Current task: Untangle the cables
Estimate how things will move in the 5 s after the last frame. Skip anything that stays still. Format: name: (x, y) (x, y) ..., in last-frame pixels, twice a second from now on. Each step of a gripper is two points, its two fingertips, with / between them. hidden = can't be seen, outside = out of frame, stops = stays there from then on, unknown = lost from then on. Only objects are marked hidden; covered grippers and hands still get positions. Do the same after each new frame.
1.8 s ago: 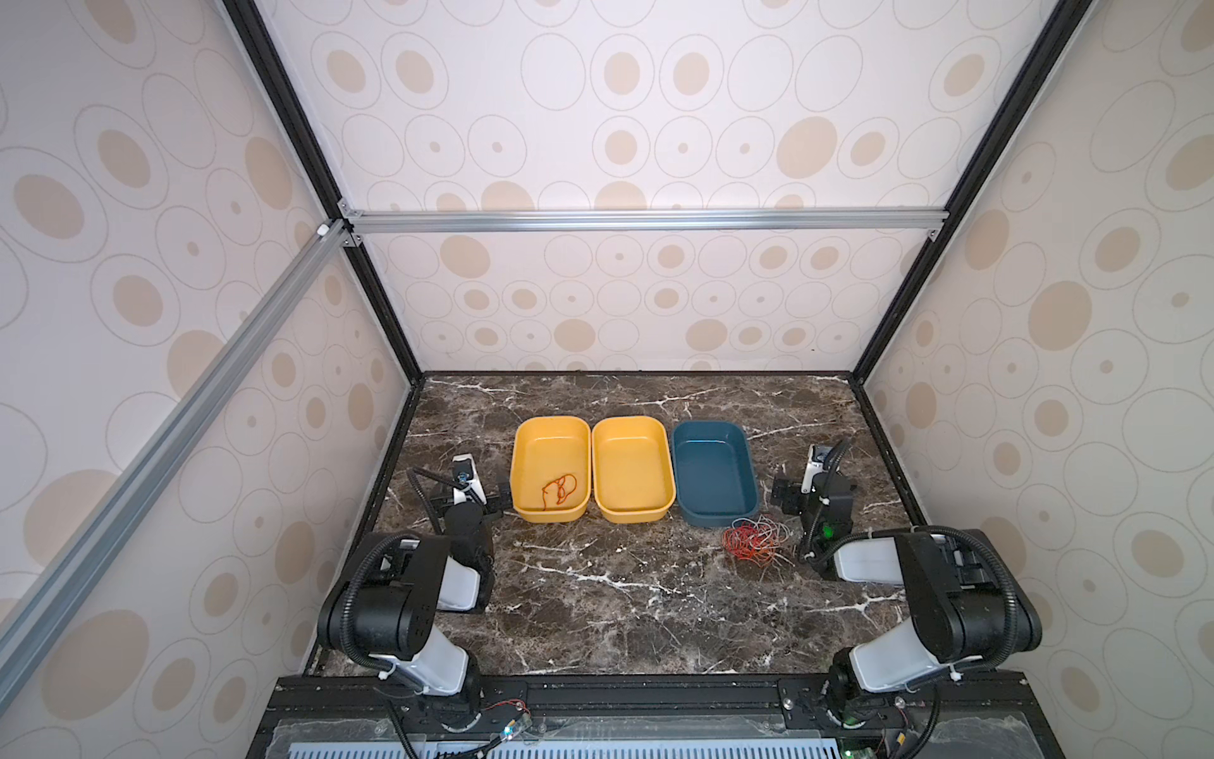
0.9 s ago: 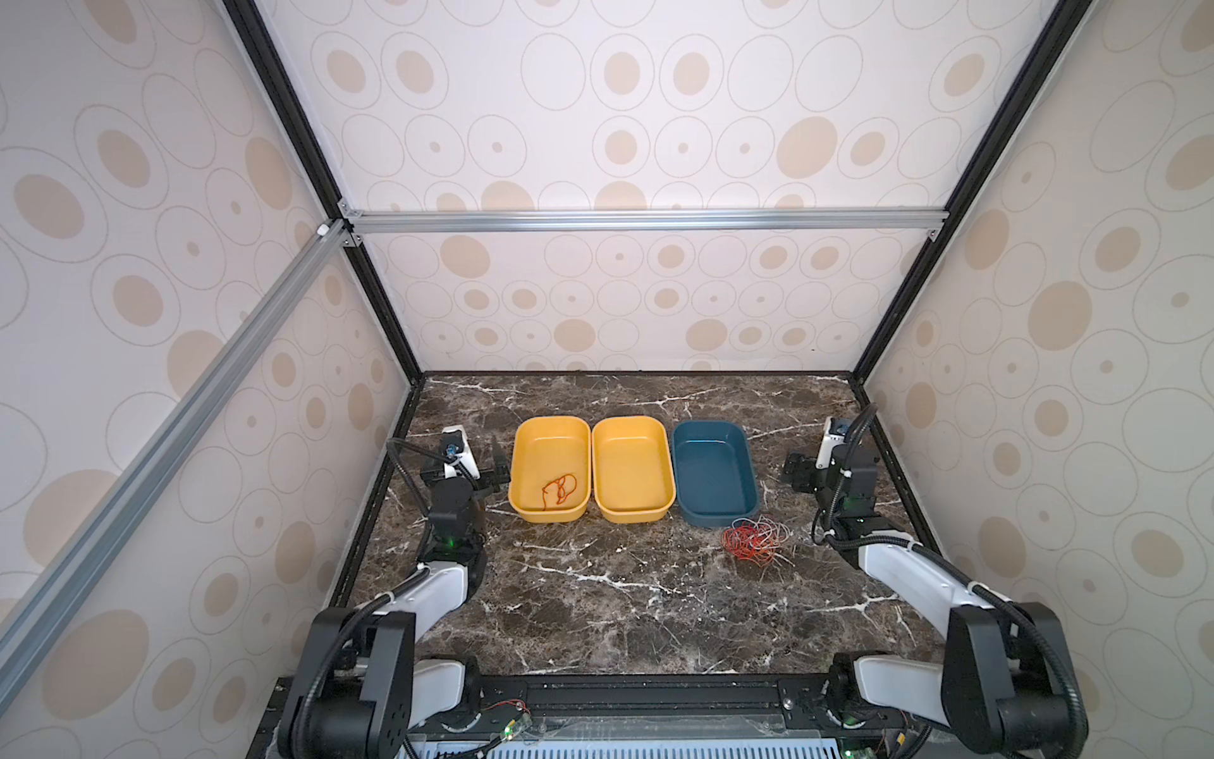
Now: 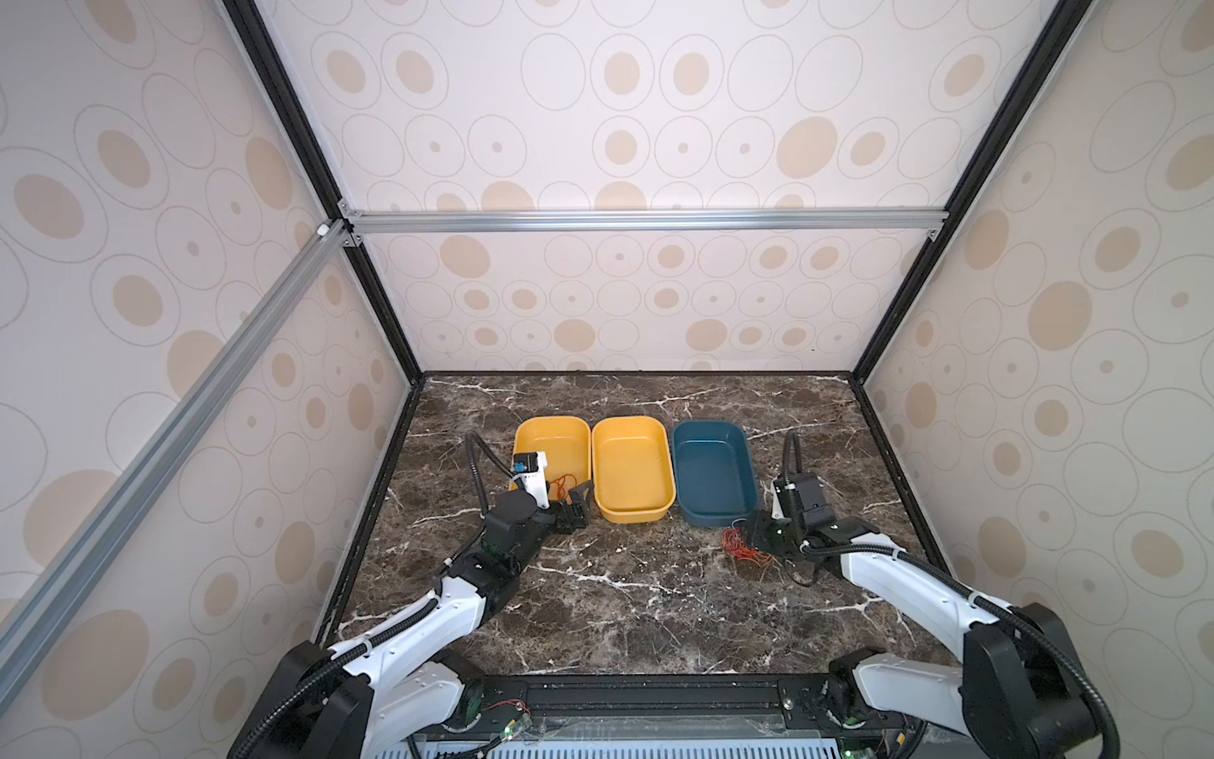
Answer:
white cable: (763, 537) (739, 546) (705, 561) (698, 562) (699, 561) (700, 558) (702, 553) (696, 541) (696, 530) (688, 533) (677, 534)
white cable: (764, 545) (738, 552) (701, 566) (693, 569) (694, 568) (695, 567) (693, 566) (685, 561) (674, 561) stops
red cable: (746, 543) (724, 547) (690, 570) (687, 575) (692, 574) (693, 573) (688, 575) (680, 571) (669, 566) (663, 563) (660, 559)
red cable: (744, 543) (720, 549) (684, 573) (682, 579) (686, 579) (687, 579) (682, 579) (674, 575) (660, 570) (654, 566) (651, 562)
orange cable: (747, 548) (724, 554) (690, 577) (686, 583) (690, 583) (691, 582) (686, 581) (679, 576) (669, 572) stops
robot's left gripper: (553, 485)/(591, 483) (583, 501)/(619, 503) (604, 518)/(638, 525) (631, 555)/(662, 565) (661, 557)/(687, 566) (673, 561)/(686, 566) (673, 564)/(673, 564) (654, 561)/(654, 561) (635, 557)/(635, 557) (612, 562)/(619, 563) (633, 545)/(657, 554)
robot's right gripper: (742, 529)/(763, 536) (728, 547)/(728, 547) (680, 576)/(693, 573) (703, 551)/(721, 548) (723, 540)/(735, 541) (715, 550)/(720, 550) (728, 540)/(728, 540) (732, 523)/(732, 523) (760, 514)/(760, 514) (722, 514)/(722, 514) (677, 513)/(677, 513)

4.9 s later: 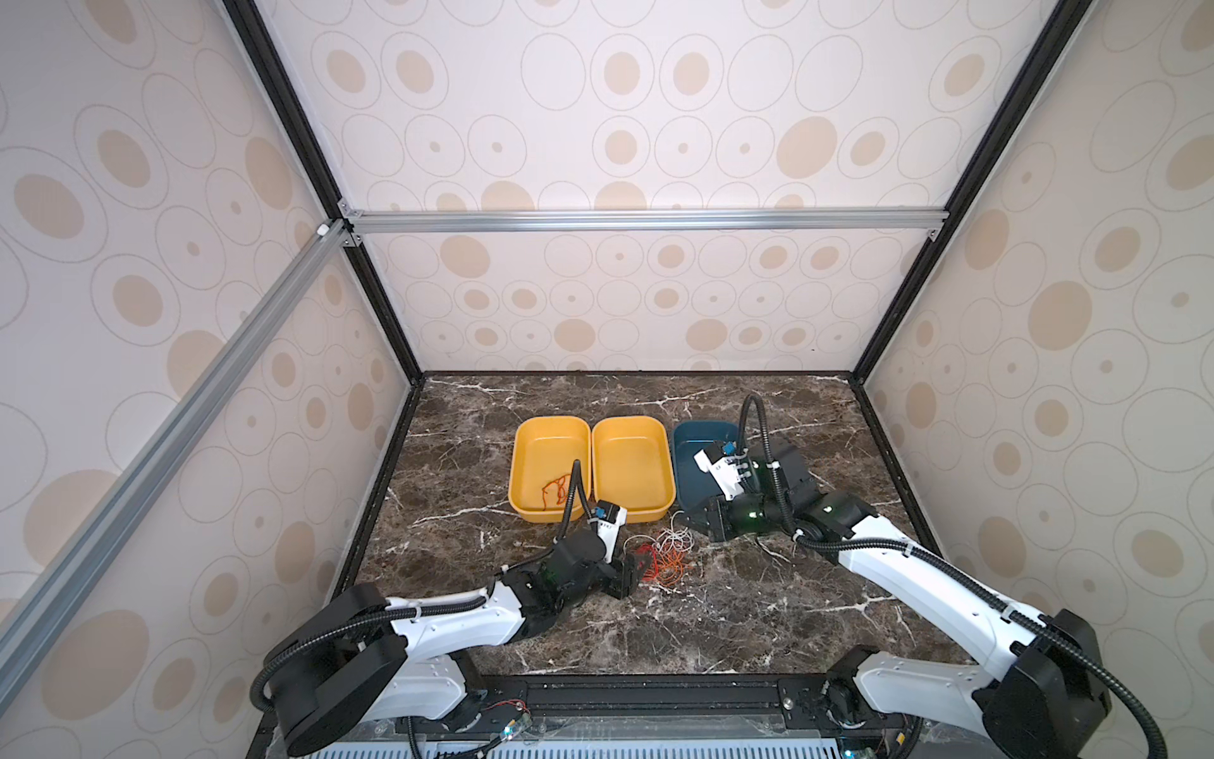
white cable: (679, 539) (670, 513) (681, 488) (709, 481) (735, 489) (754, 507) (753, 487) (747, 441) (739, 415) (722, 435) (716, 469)
white cable: (670, 562) (664, 560) (658, 555) (650, 553) (643, 553) (642, 555) (645, 558) (648, 559) (652, 560) stops
red cable: (660, 560) (660, 557) (654, 549) (642, 543) (631, 543) (629, 544) (631, 545) (634, 546) (639, 548) stops
red cable: (651, 562) (652, 562) (646, 553) (635, 546) (625, 545) (622, 546) (623, 547) (627, 549) (631, 550) stops
orange cable: (662, 565) (665, 564) (658, 556) (644, 552) (633, 554) (630, 554) (631, 554) (634, 555) (639, 556) stops
robot's left gripper: (625, 550)/(649, 558) (651, 539)/(673, 549) (646, 544)/(657, 548) (633, 555)/(633, 555) (612, 551)/(612, 551) (593, 560)/(614, 563) (626, 537)/(652, 544) (627, 556)/(645, 561) (641, 563)/(641, 563) stops
robot's right gripper: (681, 519)/(681, 519) (673, 495)/(673, 495) (696, 457)/(696, 457) (766, 432)/(766, 432) (826, 448)/(826, 448) (794, 460)/(794, 460) (779, 444)/(779, 444) (792, 371)/(792, 371) (771, 348)/(771, 348) (767, 346)/(767, 346) (744, 437)/(744, 437)

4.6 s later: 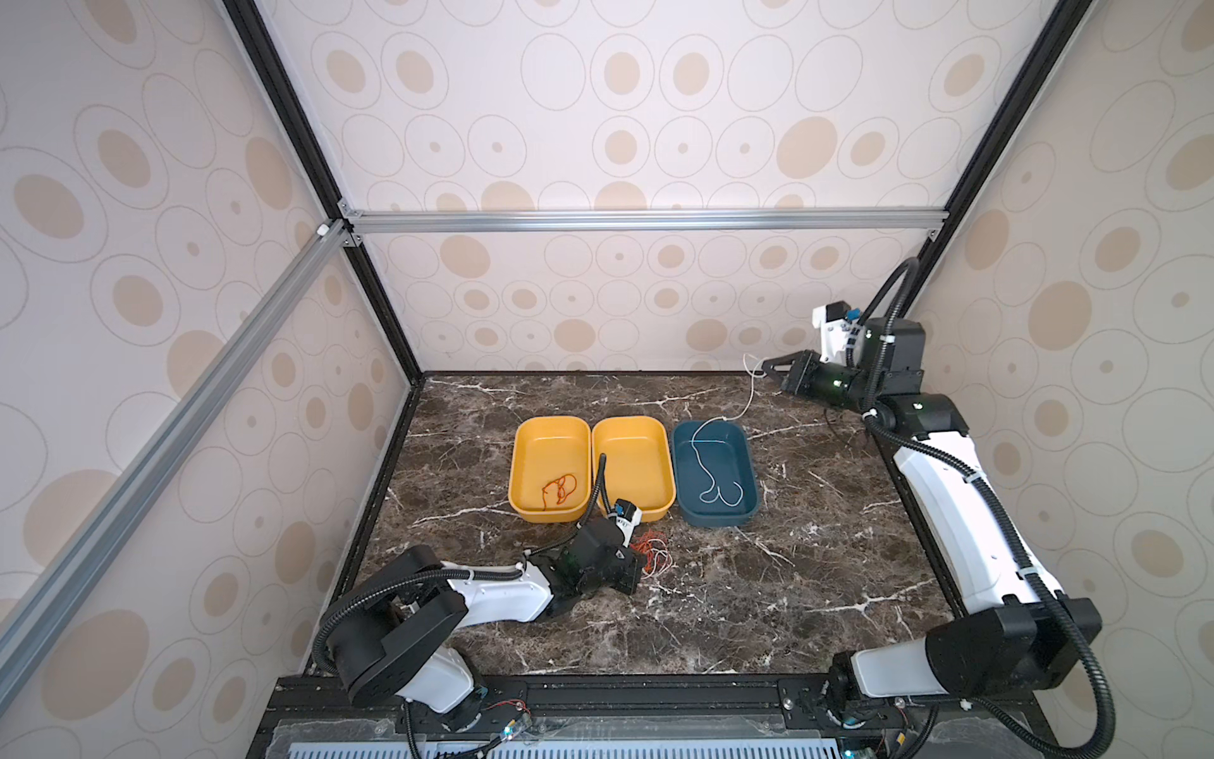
white cable: (723, 450) (713, 476) (713, 493) (713, 493) (713, 493) (713, 493) hidden hidden hidden (713, 493) (713, 493)
robot's left gripper: (646, 560)/(646, 560) (648, 560)/(650, 561) (647, 560)/(657, 563) (639, 560)/(661, 567) (639, 561)/(662, 568) (642, 565)/(657, 568) (639, 565)/(659, 569) (628, 554)/(651, 556) (631, 565)/(649, 566) (630, 564)/(638, 564) (616, 566)/(623, 566)
robot's right gripper: (763, 366)/(763, 366) (733, 445)/(733, 445) (720, 460)/(735, 465) (714, 475)/(729, 478) (688, 538)/(700, 539) (668, 554)/(677, 555) (666, 564)/(667, 564) (661, 561)/(661, 561) (654, 562)/(654, 562) (662, 555)/(663, 555) (698, 529)/(698, 529)

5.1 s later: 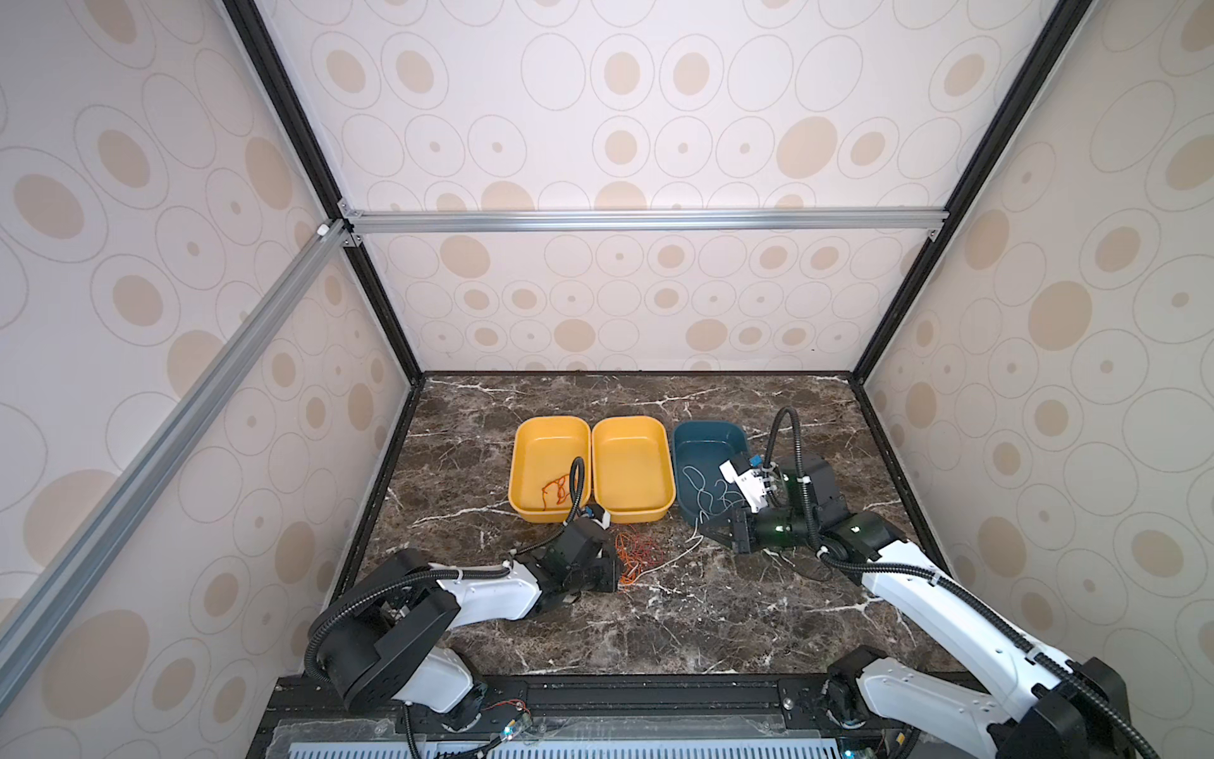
white cable: (668, 556) (689, 550) (734, 567) (768, 537) (755, 474) (725, 459) (714, 468) (716, 481) hidden (717, 484) (717, 484)
robot's left gripper: (615, 566)/(621, 566) (608, 568)/(612, 567) (602, 568)/(604, 568) (598, 569)/(602, 568) (600, 569)/(608, 569) (599, 567)/(617, 566) (597, 563)/(617, 562) (586, 565)/(607, 562) (585, 571)/(605, 567) (591, 576)/(607, 573) (598, 574)/(604, 573)
robot's right gripper: (702, 528)/(702, 528) (736, 511)/(736, 511) (781, 510)/(781, 510) (792, 503)/(792, 503) (780, 444)/(780, 444) (742, 423)/(742, 423) (720, 439)/(728, 440) (712, 449)/(728, 452) (668, 511)/(680, 510) (635, 543)/(647, 541) (618, 561)/(627, 558)

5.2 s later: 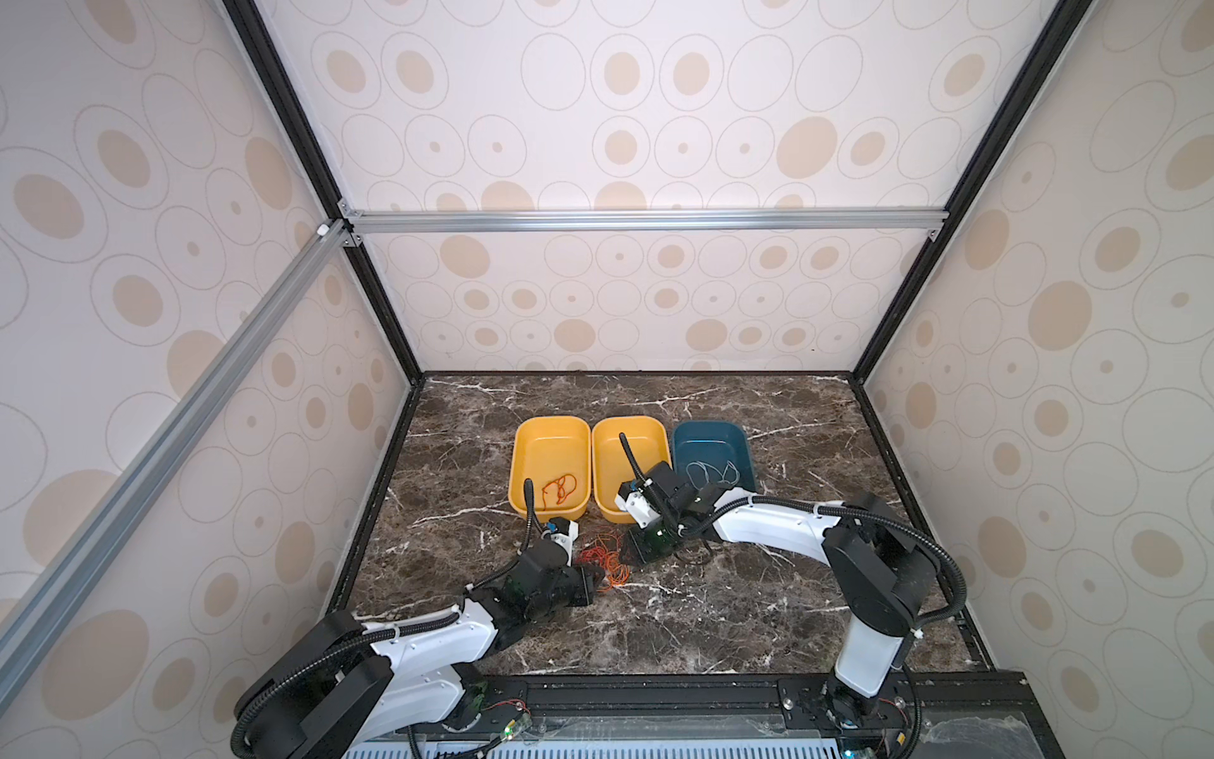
red cable: (611, 558) (613, 558) (621, 557) (650, 551) (690, 543) (730, 535) (744, 535) (721, 531) (677, 521) (650, 507) (633, 497)
red cable: (594, 560) (588, 560) (582, 561) (575, 563) (569, 564) (563, 565) stops
robot's left gripper: (598, 573)/(603, 572) (593, 571)/(593, 571) (583, 571)/(583, 571) (575, 571)/(576, 571) (570, 570)/(570, 570) (563, 570)/(563, 570) (563, 570)/(563, 570) (565, 571)/(565, 570) (560, 573)/(577, 567) (574, 536)/(600, 534) (601, 513)/(625, 523)
robot's right gripper: (621, 560)/(630, 557) (637, 557)/(648, 552) (654, 548)/(654, 548) (677, 538)/(677, 538) (721, 520)/(721, 520) (770, 516)/(770, 516) (771, 520)/(771, 520) (742, 515)/(742, 515) (695, 495)/(695, 495) (666, 479)/(666, 479) (642, 481)/(642, 481)

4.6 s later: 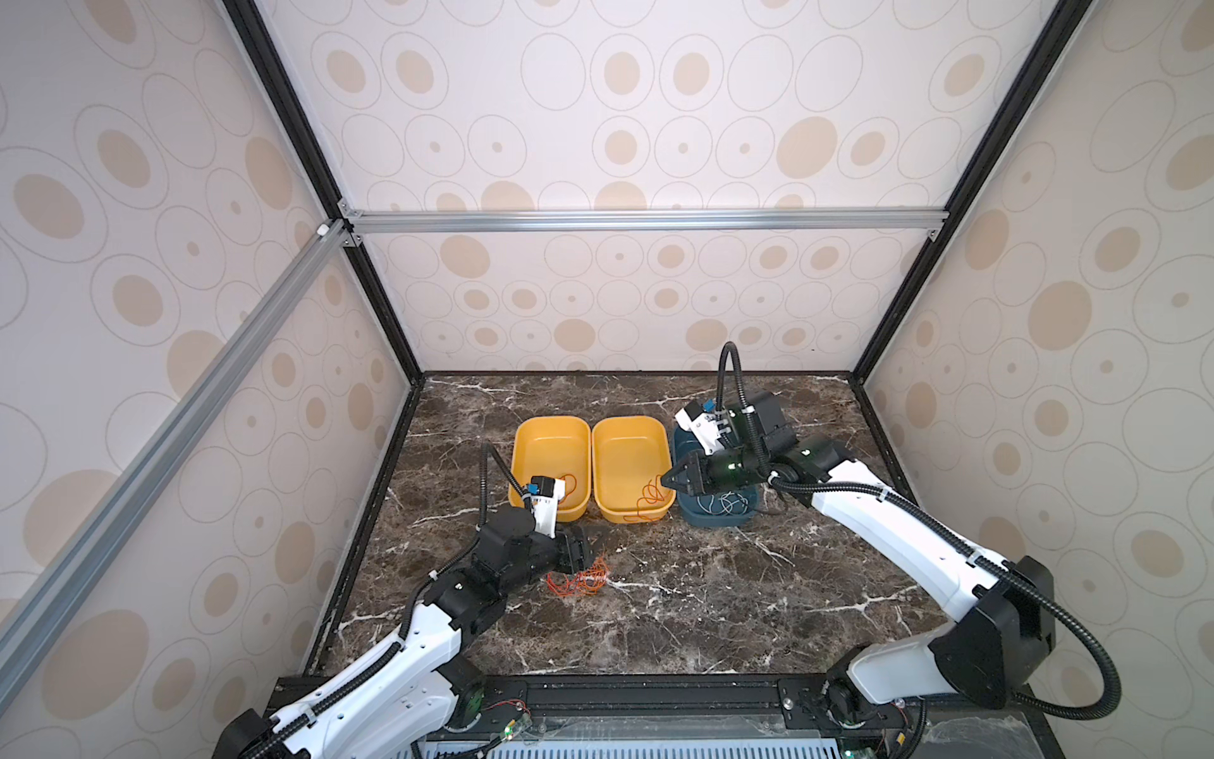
red cable: (645, 505) (630, 495) (618, 486) (601, 472) (578, 474) (566, 472) stops
robot's left gripper: (581, 528)/(606, 529) (603, 508)/(628, 519) (606, 497)/(612, 500) (572, 476)/(572, 476) (551, 477)/(551, 477) (543, 480)/(543, 480) (538, 465)/(554, 460) (536, 452)/(559, 446) (551, 515)/(575, 511) (546, 557)/(572, 551) (545, 578)/(569, 572)
robot's right gripper: (662, 481)/(662, 481) (639, 477)/(639, 477) (630, 472)/(630, 472) (612, 458)/(612, 458) (574, 464)/(575, 465) (572, 458)/(581, 459) (595, 451)/(604, 452) (616, 470)/(626, 470) (618, 527)/(631, 526) (595, 565)/(610, 559) (601, 569)/(604, 568)

